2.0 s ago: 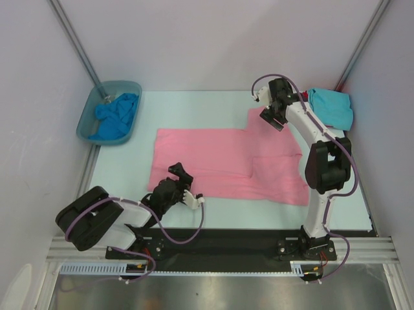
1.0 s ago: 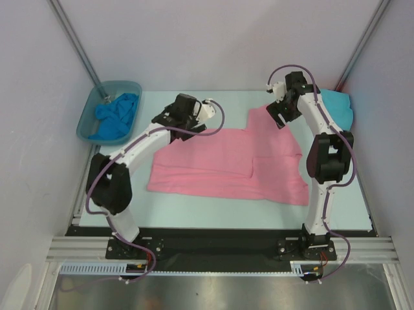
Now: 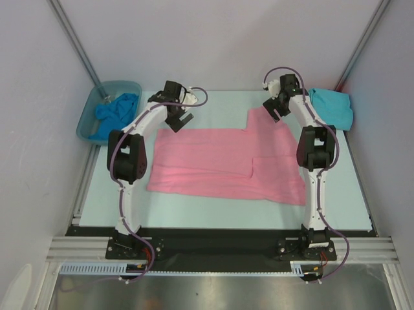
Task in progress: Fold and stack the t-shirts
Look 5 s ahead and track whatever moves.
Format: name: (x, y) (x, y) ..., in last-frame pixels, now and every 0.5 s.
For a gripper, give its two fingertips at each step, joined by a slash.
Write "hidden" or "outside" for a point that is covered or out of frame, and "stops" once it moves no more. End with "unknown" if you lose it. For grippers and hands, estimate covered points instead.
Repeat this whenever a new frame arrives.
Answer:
robot's left gripper: (163, 114)/(176, 128) (159, 111)/(173, 123) (159, 116)/(172, 128) (157, 114)/(169, 126) (161, 115)/(173, 127) (163, 118)/(174, 130) (159, 121)/(167, 128) (160, 127)/(168, 134) (152, 122)/(160, 129) (159, 124)/(166, 130) (161, 128)/(163, 129)
robot's right gripper: (276, 119)/(290, 110) (273, 109)/(288, 103) (266, 109)/(280, 108) (269, 109)/(278, 109) (270, 108)/(276, 108) (271, 107)/(271, 107) (269, 107)/(269, 107) (267, 108)/(267, 108) (265, 109)/(265, 109) stops

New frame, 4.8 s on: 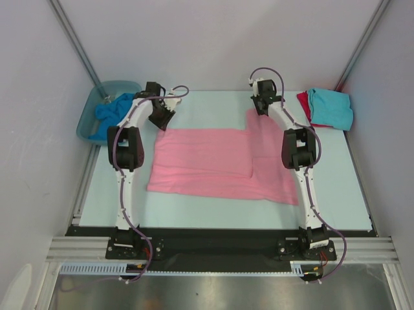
robot's left gripper: (160, 126)/(165, 130) (153, 123)/(163, 130) (155, 125)/(163, 131) (159, 129)/(163, 132) (161, 132)/(161, 132) (160, 128)/(160, 128) (158, 125)/(158, 125) (157, 124)/(157, 124) (156, 129)/(156, 129) stops
robot's right gripper: (262, 111)/(262, 111) (261, 111)/(261, 111) (260, 111)/(260, 111) (260, 110)/(260, 110) (261, 110)/(261, 110) (268, 103)/(268, 103) (279, 105)/(279, 105) (289, 120)/(289, 120) (293, 128)/(293, 128) (297, 131)/(297, 131) (300, 138)/(300, 138)

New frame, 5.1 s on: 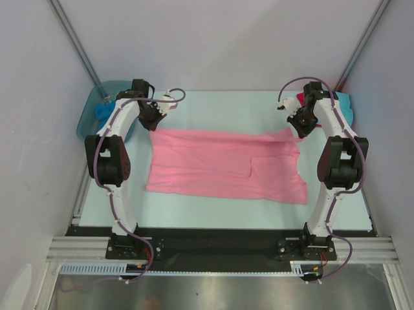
pink t-shirt: (230, 165) (230, 167) (230, 170) (231, 173) stops
robot's left gripper: (155, 129)/(155, 129) (154, 134)/(154, 134) (153, 138)/(153, 138) (152, 146)/(152, 146) (154, 148)/(154, 148) (155, 152)/(155, 152) (155, 153)/(155, 153) (154, 157)/(154, 157) (154, 159)/(154, 159) stops
robot's right gripper: (301, 137)/(301, 137) (305, 144)/(305, 144) (305, 155)/(305, 155) (304, 159)/(304, 159) (304, 160)/(304, 160) (305, 164)/(305, 164) (305, 165)/(305, 165) (304, 169)/(304, 169) (306, 170)/(306, 170) (304, 170)/(304, 170) (298, 173)/(298, 173)

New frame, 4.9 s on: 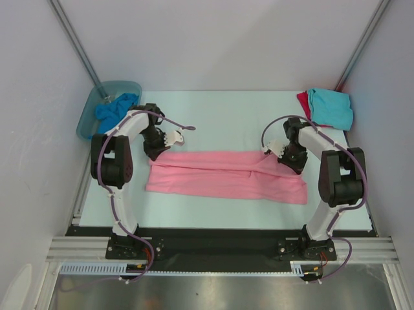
robot's left gripper: (155, 160)/(155, 160) (153, 155)/(154, 165) (150, 151)/(151, 161) (152, 131)/(155, 141) (160, 143)/(162, 151) (158, 156)/(160, 162) (156, 157)/(157, 163) (158, 164)/(158, 164) (157, 161)/(157, 161) (159, 164)/(159, 164) (157, 168)/(157, 168)
robot's right gripper: (298, 173)/(298, 173) (297, 174)/(297, 174) (296, 174)/(296, 174) (295, 170)/(298, 163) (301, 116)/(305, 109) (302, 111)/(307, 105) (303, 111)/(307, 105) (304, 109)/(305, 107) stops

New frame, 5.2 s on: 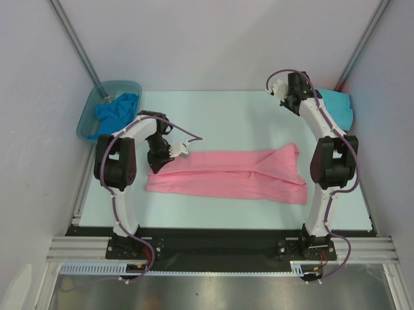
robot's left gripper: (157, 174)/(157, 174) (155, 171)/(156, 173) (160, 138)/(166, 149) (174, 141)/(179, 153) (173, 145)/(181, 157) (161, 152)/(170, 166) (157, 146)/(167, 160) (155, 136)/(165, 150) (155, 143)/(164, 157) (151, 150)/(161, 165) (151, 157)/(160, 173)
robot's right gripper: (303, 110)/(304, 108) (297, 119)/(299, 116) (301, 141)/(304, 139) (287, 142)/(289, 140) (276, 141)/(279, 139) (263, 144)/(265, 142) (260, 145)/(263, 143) (258, 147)/(261, 144) (257, 147)/(259, 145) stops

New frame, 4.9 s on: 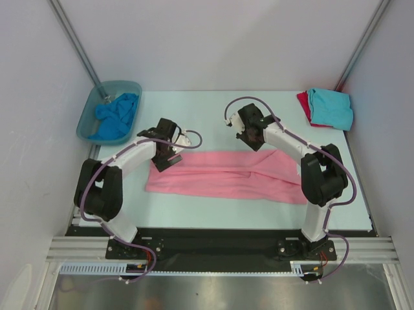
robot's left gripper: (151, 152)/(160, 168) (152, 160)/(160, 176) (156, 158)/(163, 174) (159, 148)/(168, 164) (160, 151)/(169, 167) stops
robot's right gripper: (255, 147)/(257, 145) (256, 146)/(257, 144) (257, 146)/(259, 144) (276, 146)/(278, 144) (272, 157)/(275, 155) (271, 160)/(275, 156) (268, 160)/(271, 157) (268, 158)/(272, 155) (269, 157)/(273, 154) (268, 158)/(268, 158) (268, 159)/(268, 159)

